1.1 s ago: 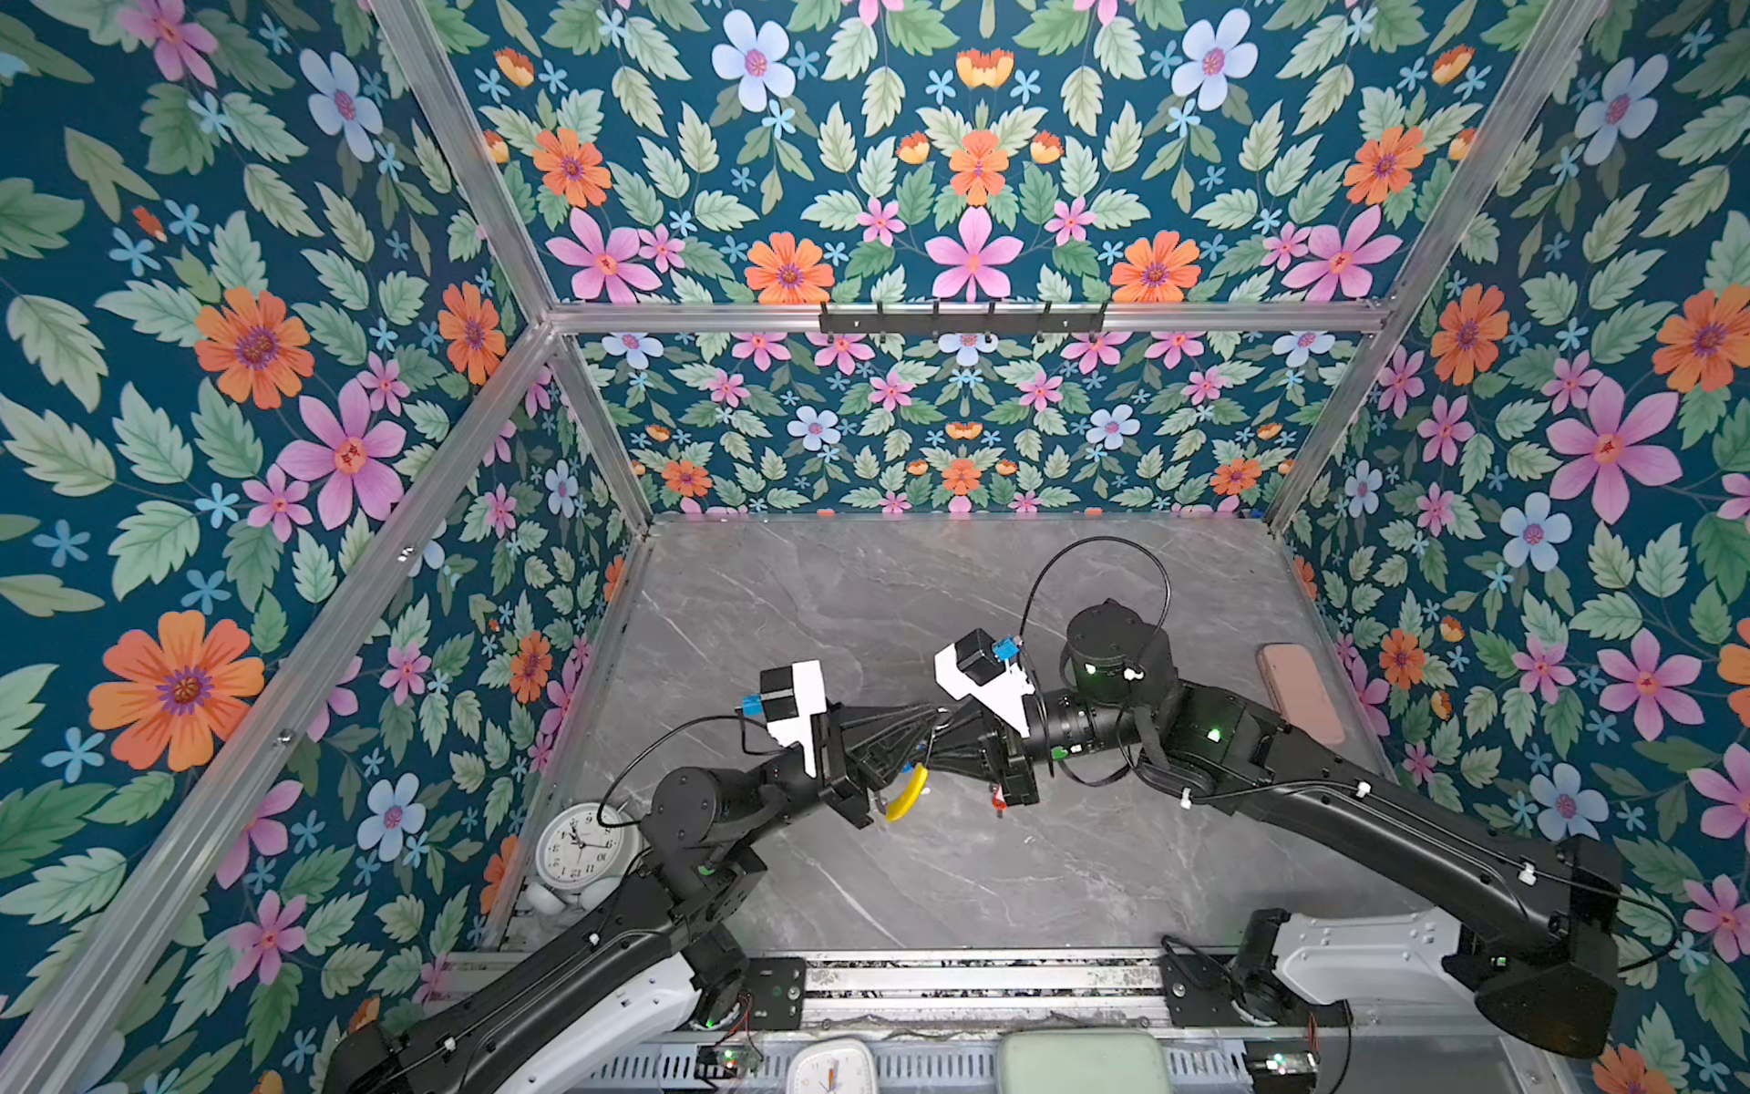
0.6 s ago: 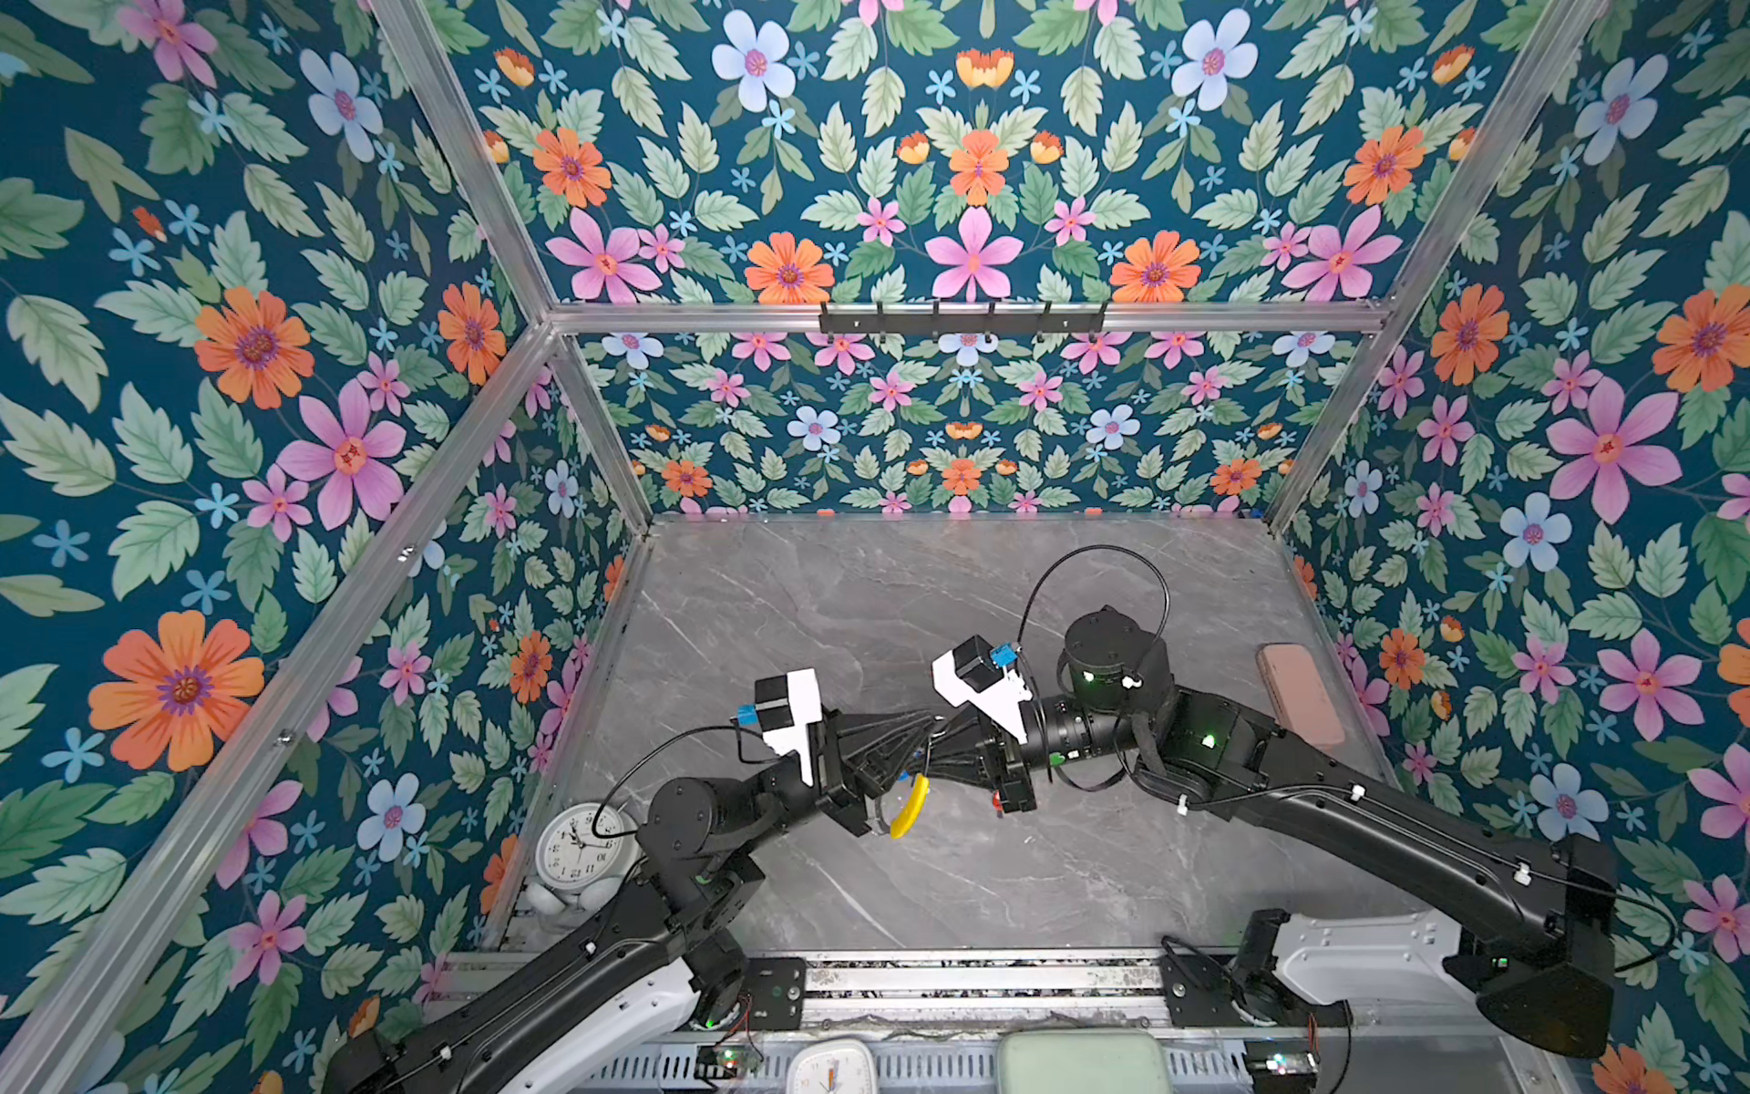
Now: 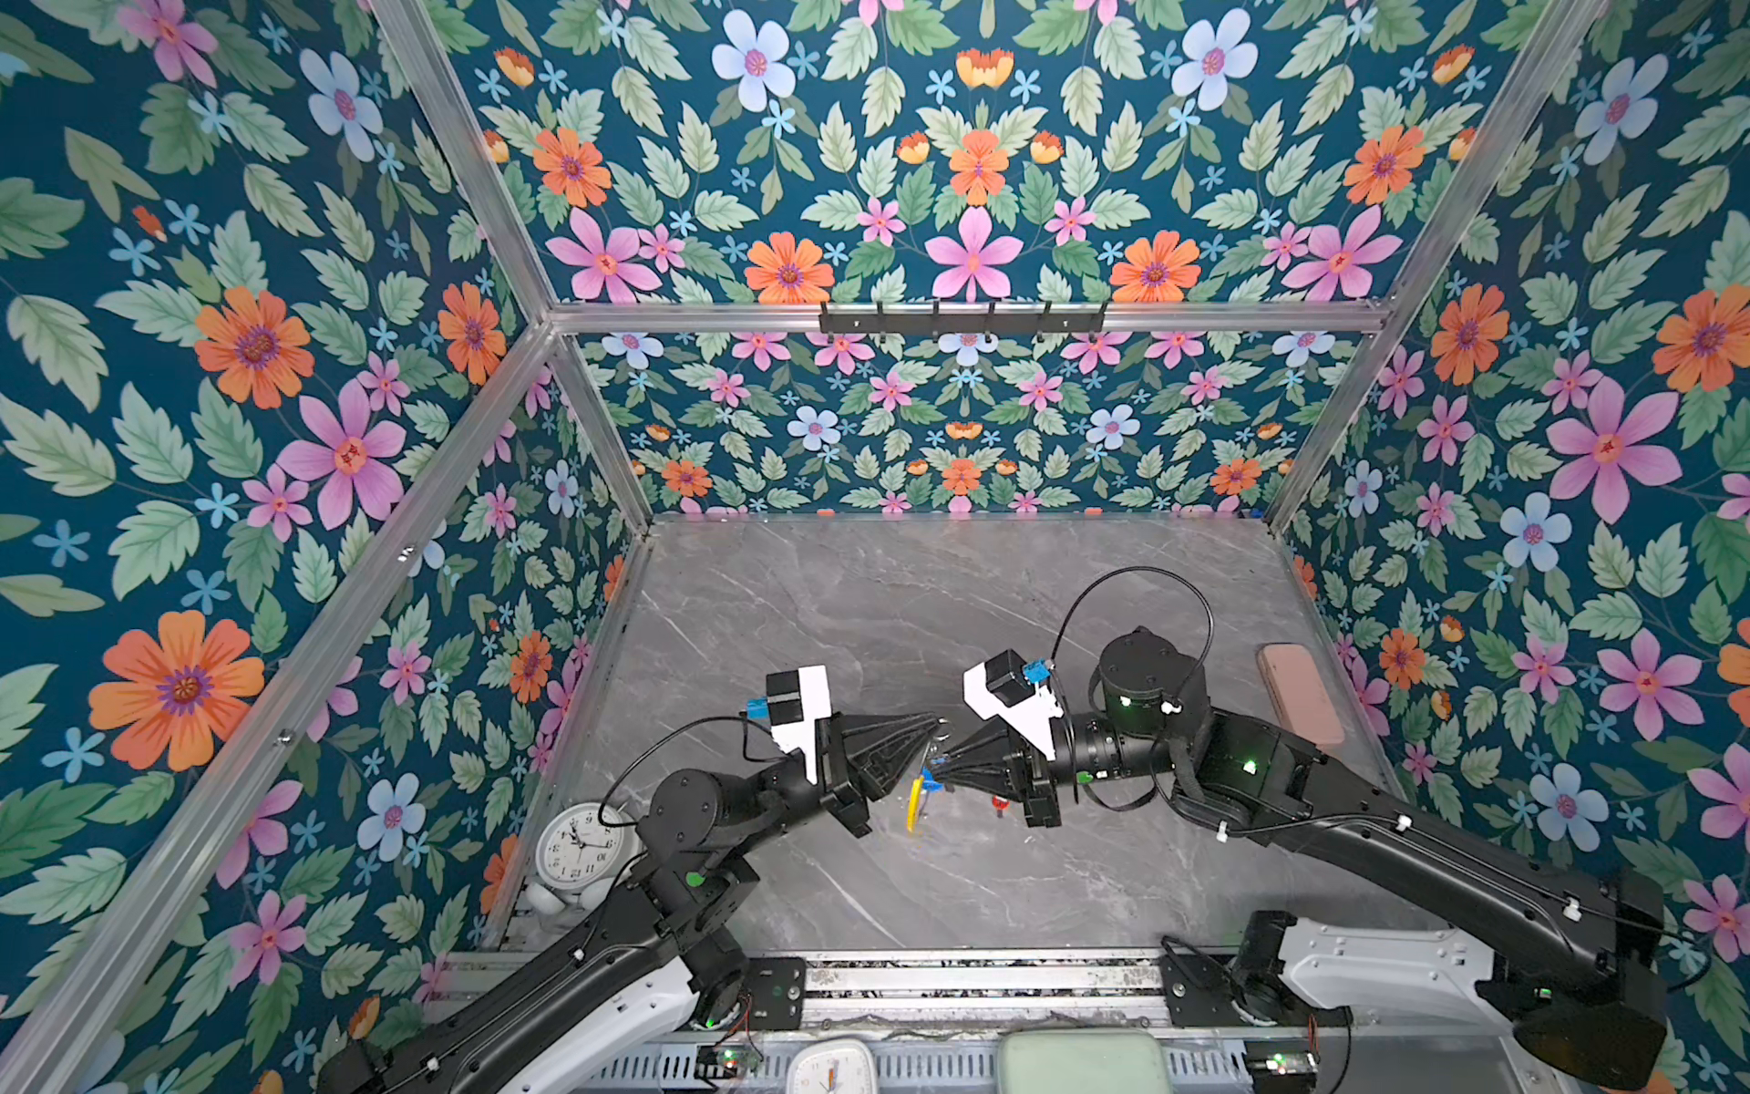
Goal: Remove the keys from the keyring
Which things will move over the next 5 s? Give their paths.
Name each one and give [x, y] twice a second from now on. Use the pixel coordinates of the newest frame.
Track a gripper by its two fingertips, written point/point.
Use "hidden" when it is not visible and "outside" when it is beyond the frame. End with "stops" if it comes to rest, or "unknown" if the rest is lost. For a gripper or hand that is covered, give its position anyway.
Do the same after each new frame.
large grey keyring with yellow grip: [919, 779] [915, 778] [915, 776] [922, 776] [943, 794] [957, 801] [946, 796] [949, 801] [938, 777] [938, 760] [930, 752]
key with blue tag: [930, 779] [935, 771] [936, 763] [935, 759] [959, 770] [974, 779] [970, 793] [965, 790] [960, 771] [949, 747] [938, 738]
robot's left gripper: [935, 717]/[936, 717] [935, 718]/[935, 718] [932, 716]/[932, 717] [932, 712]/[934, 717] [936, 706]/[944, 726] [960, 729]/[967, 746] [967, 746]/[971, 757] [973, 754]/[973, 755] [955, 731]/[955, 731] [944, 708]/[945, 708] [935, 700]/[936, 701]
robot's right gripper: [933, 772]/[934, 770] [970, 753]/[973, 713] [946, 731]/[945, 709] [946, 723]/[946, 722] [971, 733]/[971, 732] [977, 752]/[977, 751] [977, 751]/[977, 750] [976, 750]/[976, 750] [990, 745]/[989, 707] [960, 757]/[965, 715] [945, 740]/[946, 726]

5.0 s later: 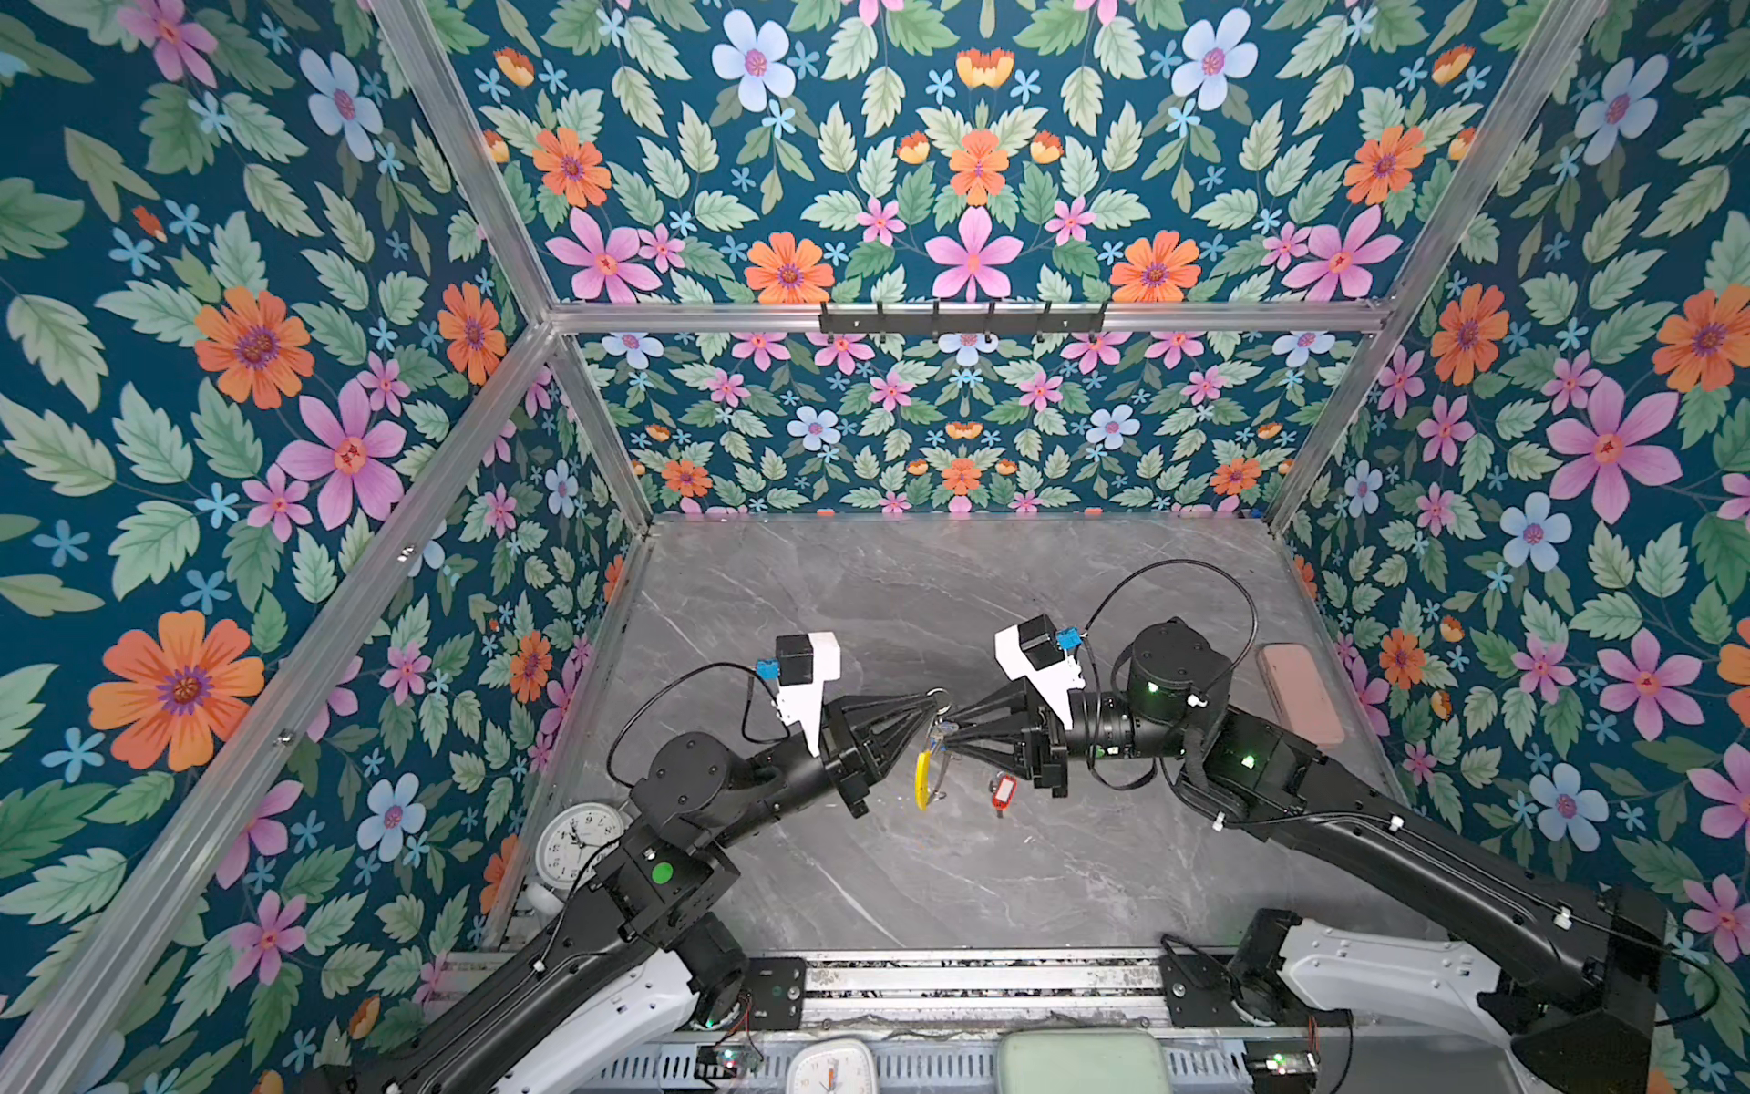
large grey keyring with yellow grip: [930, 752] [905, 733] [900, 747] [894, 758] [877, 770] [880, 787] [889, 795] stops
key with blue tag: [938, 738] [913, 755] [960, 758] [963, 795] stops
robot's left gripper: [935, 700]/[936, 701] [927, 689]/[927, 689] [901, 694]/[901, 694] [879, 708]/[879, 708] [874, 724]/[874, 725] [854, 740]/[862, 740] [817, 680]/[877, 674] [726, 632]/[800, 616] [670, 668]/[738, 651] [681, 674]/[748, 662] [684, 667]/[751, 656]
robot's right gripper: [945, 740]/[946, 726] [913, 739]/[913, 737] [962, 741]/[962, 740] [962, 799]/[963, 799] [957, 791]/[976, 783] [979, 746]/[1002, 733] [1004, 733]/[1052, 709] [1090, 665]/[1159, 664] [1145, 653]/[1219, 665] [1188, 650]/[1264, 666] [1214, 675]/[1282, 697]

